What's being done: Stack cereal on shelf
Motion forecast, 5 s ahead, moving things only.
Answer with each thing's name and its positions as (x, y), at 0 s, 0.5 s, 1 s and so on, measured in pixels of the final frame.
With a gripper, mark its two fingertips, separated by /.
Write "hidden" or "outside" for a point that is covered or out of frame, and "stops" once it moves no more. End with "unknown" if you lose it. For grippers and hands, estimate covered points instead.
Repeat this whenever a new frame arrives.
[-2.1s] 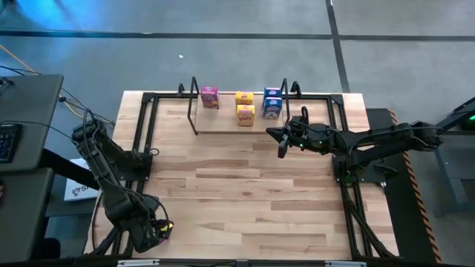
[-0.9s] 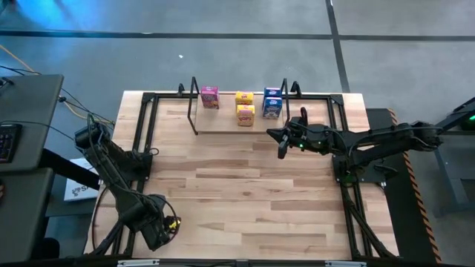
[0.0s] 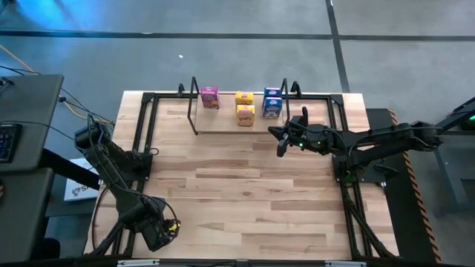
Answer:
pink cereal box: (163, 234) (163, 234) (171, 226) (196, 197) (217, 156) (224, 122) (214, 116) (211, 113) stops
robot's left gripper: (150, 230)/(165, 232) (152, 232)/(162, 233) (161, 225)/(167, 227) (186, 196)/(190, 199) (211, 154)/(214, 157) (214, 117)/(216, 121) (205, 111)/(207, 116) (203, 111)/(205, 116) (206, 109)/(207, 115) (205, 107)/(207, 116) (208, 97)/(211, 108)
robot's right gripper: (268, 128)/(268, 128) (268, 128)/(268, 128) (268, 128)/(268, 128) (267, 124)/(267, 124) (280, 111)/(280, 111) (286, 101)/(286, 101) stops

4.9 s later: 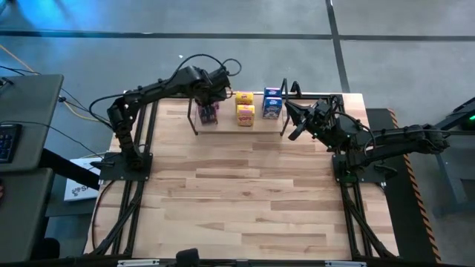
robot's left gripper: (207, 101)/(209, 111) (213, 82)/(218, 92) (225, 74)/(230, 83) (213, 101)/(216, 109) (199, 121)/(199, 123) (193, 129)/(193, 129) (189, 135)/(189, 135) (188, 140)/(188, 140) (190, 144)/(190, 144) stops
robot's right gripper: (285, 102)/(285, 102) (285, 103)/(285, 103) (283, 105)/(283, 105) (282, 107)/(282, 107) (280, 111)/(280, 111) (276, 118)/(276, 118) (274, 123)/(274, 123) (274, 123)/(274, 123) (280, 132)/(280, 132) (312, 143)/(312, 143) (307, 147)/(307, 147)

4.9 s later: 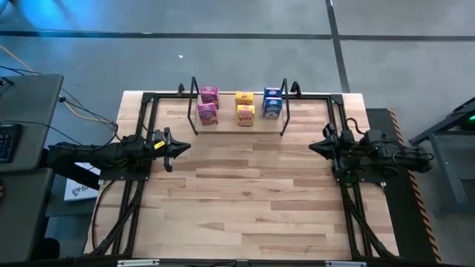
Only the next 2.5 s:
robot's right gripper: (309, 147)/(309, 147) (302, 145)/(302, 145) (298, 157)/(298, 157) stops

